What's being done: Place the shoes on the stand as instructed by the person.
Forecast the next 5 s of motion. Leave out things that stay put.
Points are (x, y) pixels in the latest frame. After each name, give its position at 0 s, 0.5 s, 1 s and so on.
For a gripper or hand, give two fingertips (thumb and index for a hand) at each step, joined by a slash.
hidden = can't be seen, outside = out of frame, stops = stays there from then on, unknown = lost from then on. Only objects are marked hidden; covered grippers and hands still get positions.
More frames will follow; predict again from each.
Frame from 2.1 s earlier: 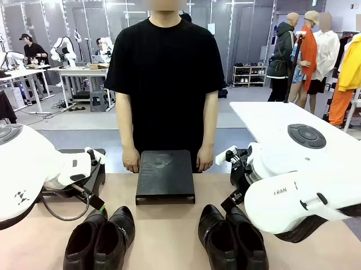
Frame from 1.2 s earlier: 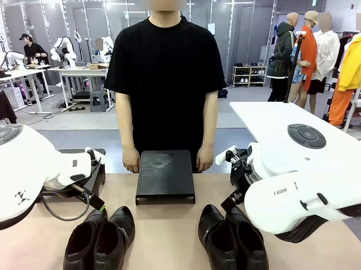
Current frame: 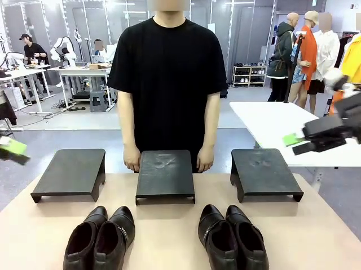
hand on the left: (140, 165)/(138, 172) (144, 162)/(141, 169) (150, 160)/(147, 167) (148, 163)/(145, 170) (141, 170)/(137, 176) (142, 169)/(138, 177) (147, 166)/(143, 173) (151, 162)/(147, 169) (154, 160)/(150, 167) (153, 160)/(149, 168) (150, 162)/(146, 170)
hand on the right: (198, 167)/(200, 172) (202, 166)/(203, 172) (210, 166)/(211, 171) (217, 134)/(223, 141) (228, 93)/(242, 97) (232, 92)/(251, 95) (228, 108)/(246, 115) (223, 123)/(241, 134) (221, 126)/(239, 139) stops
robot's left gripper: (28, 153)/(32, 161) outside outside stops
robot's right gripper: (290, 152)/(280, 142) outside outside outside outside outside outside outside outside (312, 172)/(291, 154) (282, 190)/(255, 178)

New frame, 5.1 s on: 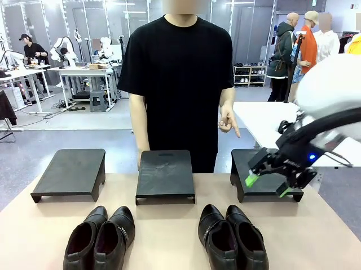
pair of black leather shoes: (234, 240) (234, 240) (234, 240) (234, 240) (234, 240) (234, 235) (235, 231) (244, 213) (266, 174) (278, 156) (279, 150)
hand on the right: (221, 124)/(240, 137) (221, 123)/(239, 137) (220, 123)/(239, 137) (219, 123)/(237, 137) (220, 122)/(239, 137) (220, 122)/(238, 136) (220, 121)/(238, 136) (220, 120)/(238, 135) (220, 119)/(238, 133) (219, 117)/(237, 130) (218, 115)/(236, 128)
robot's right gripper: (277, 194)/(249, 183) (264, 215)/(234, 208) (255, 230)/(225, 223) (253, 240)/(222, 235) (240, 251)/(234, 251) (242, 251)/(232, 251) (237, 249)/(235, 249) (244, 216)/(241, 216) (271, 180)/(269, 180) (284, 156)/(282, 156) (284, 155)/(281, 155)

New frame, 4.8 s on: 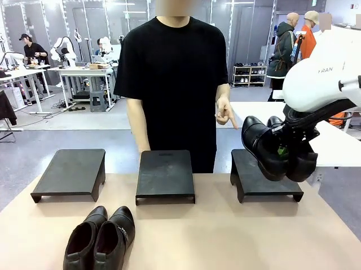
pair of black leather shoes: (279, 148) (279, 152) (276, 155) (273, 156) (270, 156) (267, 161) (266, 163) stops
hand on the right: (218, 116)/(237, 128) (217, 115)/(236, 127) (216, 115)/(235, 127) (215, 115)/(234, 127) (215, 116)/(234, 128) (216, 116)/(235, 128) (216, 117)/(234, 129) (216, 117)/(234, 130) (218, 117)/(236, 131) (220, 143)/(230, 149) (219, 163)/(223, 166)
robot's right gripper: (284, 153)/(281, 153) (284, 157)/(281, 157) (281, 159)/(279, 159) (275, 158)/(273, 158) (274, 161)/(272, 161) (270, 166)/(268, 166) (273, 167)/(265, 167) (275, 165)/(262, 165) (281, 163)/(258, 162) stops

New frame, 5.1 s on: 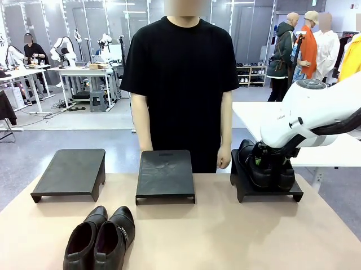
hand on the left: (152, 160)/(148, 168) (153, 159)/(149, 167) (160, 159)/(155, 166) (167, 158)/(163, 165) (163, 155)/(159, 163) (136, 107)/(128, 108) (109, 105)/(94, 108) (100, 131)/(83, 138) (98, 136)/(82, 143) (96, 136)/(80, 143) (100, 133)/(85, 140)
hand on the right: (218, 165)/(221, 168) (220, 163)/(224, 166) (223, 164)/(226, 168) (225, 166)/(229, 170) (221, 167)/(224, 171) (213, 169)/(216, 173) (208, 169)/(210, 173) (203, 166)/(205, 170) (199, 166)/(202, 170) (196, 167)/(199, 172) (200, 168)/(202, 173)
robot's right gripper: (281, 163)/(258, 162) (291, 151)/(267, 144) (318, 171)/(302, 152) outside outside stops

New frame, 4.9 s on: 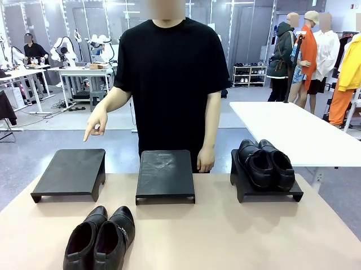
pair of black leather shoes: (100, 241) (100, 241) (100, 241) (100, 241) (100, 241) (100, 241) (100, 241) (100, 241) (97, 237) (83, 218) (41, 185)
hand on the left: (99, 134)/(84, 141) (103, 130)/(87, 137) (105, 127)/(90, 134) (108, 126)/(92, 133) stops
hand on the right: (198, 168)/(200, 173) (206, 168)/(209, 173) (211, 170)/(213, 174) stops
robot's left gripper: outside (26, 161)/(17, 178) (69, 197)/(47, 203) (98, 206)/(71, 211) (109, 218)/(80, 223) (109, 231)/(80, 235) (102, 244)/(90, 245) (98, 253)/(98, 253) (99, 252)/(96, 252) (87, 228)/(84, 228) (37, 192)/(34, 192)

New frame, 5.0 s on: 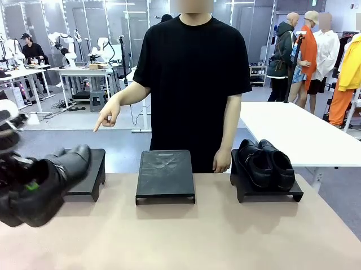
pair of black leather shoes: (41, 185) (31, 174) (37, 168) (47, 163) (56, 157) (61, 160) (66, 163) (67, 164) stops
hand on the left: (109, 125)/(94, 132) (111, 124)/(96, 131) (113, 124)/(97, 131) (115, 124)/(99, 131) (116, 124)/(101, 131) (117, 125)/(101, 132) (118, 126)/(102, 133) (122, 129)/(109, 136) (126, 132)/(118, 140) (141, 145)/(134, 152) (153, 156)/(147, 163)
robot's left gripper: (37, 192)/(34, 192) (21, 177)/(18, 177) (22, 182)/(20, 183) (43, 170)/(40, 170) (55, 162)/(52, 162) (60, 162)/(58, 163) (64, 166)/(62, 166) (67, 168)/(61, 168) (70, 165)/(53, 165) (69, 161)/(51, 162) (70, 161)/(48, 162)

